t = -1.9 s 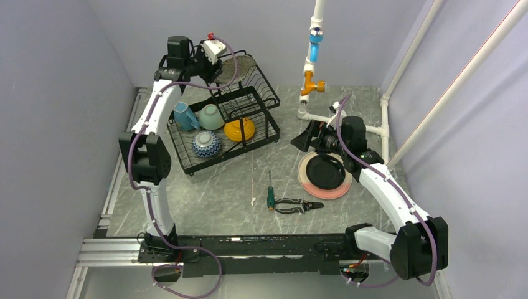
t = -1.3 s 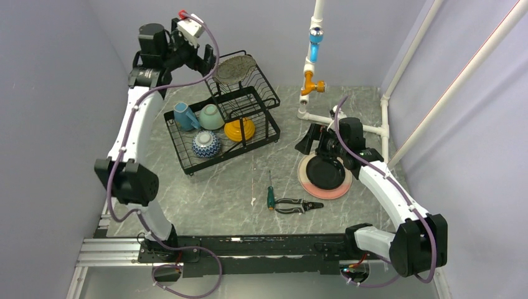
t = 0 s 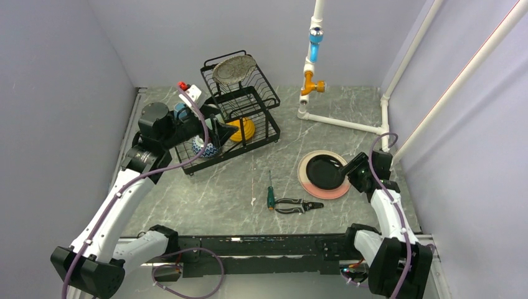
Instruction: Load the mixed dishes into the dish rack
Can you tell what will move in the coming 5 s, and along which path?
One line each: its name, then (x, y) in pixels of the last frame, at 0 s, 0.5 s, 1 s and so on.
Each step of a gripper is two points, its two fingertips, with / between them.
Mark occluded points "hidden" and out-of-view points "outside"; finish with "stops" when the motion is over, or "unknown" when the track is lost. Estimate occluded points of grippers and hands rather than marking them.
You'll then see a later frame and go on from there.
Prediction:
black plate: (325, 172) (325, 172) (323, 170) (317, 167) (307, 164) (295, 159) (286, 149) (279, 145) (277, 145) (273, 145) (264, 138)
robot's left gripper: (220, 111)/(237, 127) (219, 111)/(236, 127) (220, 113)/(237, 128) (220, 113)/(238, 128) (223, 114)/(239, 129) (243, 123)/(252, 131) (255, 132)/(260, 138) (263, 140)/(265, 142) (261, 139)/(262, 139) (260, 137)/(260, 138) (249, 132)/(250, 132)
robot's right gripper: (341, 169)/(350, 180) (335, 173)/(342, 182) (335, 175)/(338, 180) (333, 178)/(333, 178) (333, 169)/(333, 170) (309, 167)/(309, 167) (302, 155)/(302, 155) (296, 152)/(296, 152) (293, 150)/(293, 150) (287, 149)/(296, 149) (296, 150)/(312, 148)

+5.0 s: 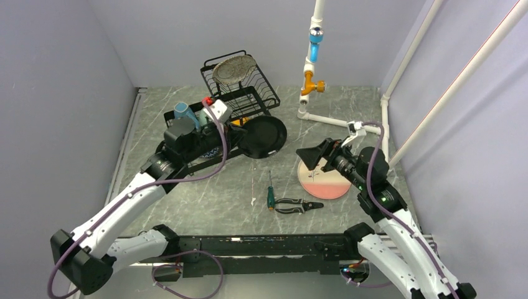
black plate: (262, 137) (239, 96) (234, 59) (237, 62) (237, 68) (238, 73) (239, 77) stops
robot's left gripper: (245, 129)/(246, 130) (221, 92)/(222, 93) (220, 54)/(221, 54) (227, 55)/(228, 55) (228, 59)/(228, 60) (228, 66)/(229, 66) (231, 71)/(232, 72) (229, 71)/(230, 73) (220, 69)/(230, 79) (212, 62)/(230, 80) (198, 68)/(223, 81)
robot's right gripper: (298, 149)/(315, 147) (299, 149)/(318, 148) (296, 148)/(316, 148) (301, 143)/(319, 146) (302, 141)/(320, 144) (302, 140)/(319, 143) (302, 140)/(320, 143) (303, 140)/(320, 144) (302, 141)/(319, 145) (300, 144)/(317, 148) (300, 152)/(317, 157)

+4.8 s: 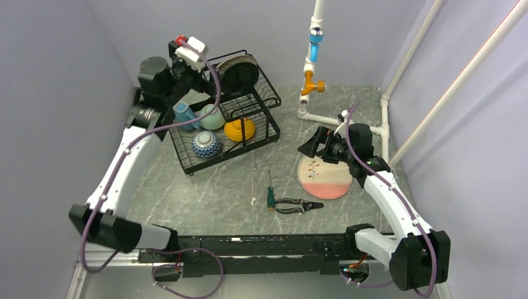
robot's left gripper: (199, 57)/(224, 73) (218, 102)/(237, 113) (252, 124)/(266, 139) (252, 124)/(266, 139) (253, 125)/(267, 139) (257, 129)/(270, 141) (273, 147)/(285, 155) (282, 182)/(298, 177) (297, 184)/(307, 173) (301, 185)/(308, 176) (304, 178)/(307, 174)
robot's right gripper: (299, 148)/(316, 153) (322, 155)/(340, 168) (342, 176)/(353, 195) (340, 187)/(345, 196) (343, 191)/(345, 195) (344, 191)/(344, 192) (342, 190)/(342, 191) (341, 187)/(341, 188) stops

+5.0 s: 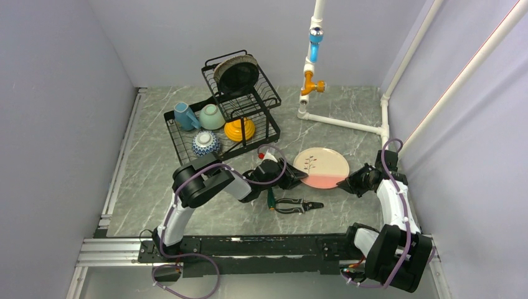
pink and cream plate: (321, 168) (327, 163) (317, 166) (306, 168) (297, 159) (290, 134) (276, 87) (262, 73) (249, 73) (249, 78) (249, 83)
robot's left gripper: (304, 178)/(307, 174) (309, 171)/(310, 170) (300, 172)/(301, 172) (290, 169)/(291, 169) (281, 160)/(282, 161) (273, 135)/(274, 137) (258, 93)/(259, 95) (232, 69)/(234, 70) (230, 72)/(231, 73) (229, 79)/(230, 81) (229, 80)/(230, 81)
robot's right gripper: (339, 184)/(339, 185) (341, 182)/(342, 185) (328, 167)/(342, 176) (325, 163)/(343, 172) (325, 162)/(342, 171) (322, 166)/(339, 175) (321, 168)/(338, 178) (320, 170)/(337, 180) stops

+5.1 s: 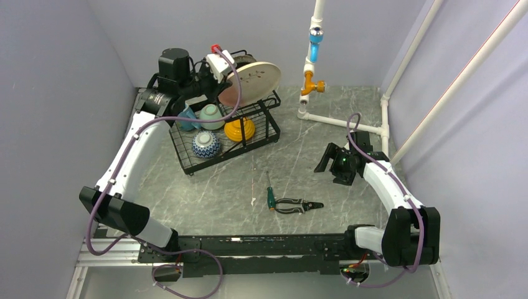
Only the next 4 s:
robot's left gripper: (230, 80)/(231, 82) (231, 84)/(232, 86) (230, 86)/(231, 87) (223, 74)/(230, 84) (218, 67)/(232, 83) (208, 58)/(227, 75) (169, 70)/(198, 86) (118, 109)/(154, 125) (93, 127)/(133, 141)
robot's right gripper: (315, 170)/(333, 180) (315, 171)/(332, 181) (314, 170)/(332, 180) (313, 170)/(331, 180) (313, 167)/(331, 176) (311, 164)/(331, 172) (300, 141)/(323, 141) (337, 120)/(364, 115) (379, 128)/(408, 125)

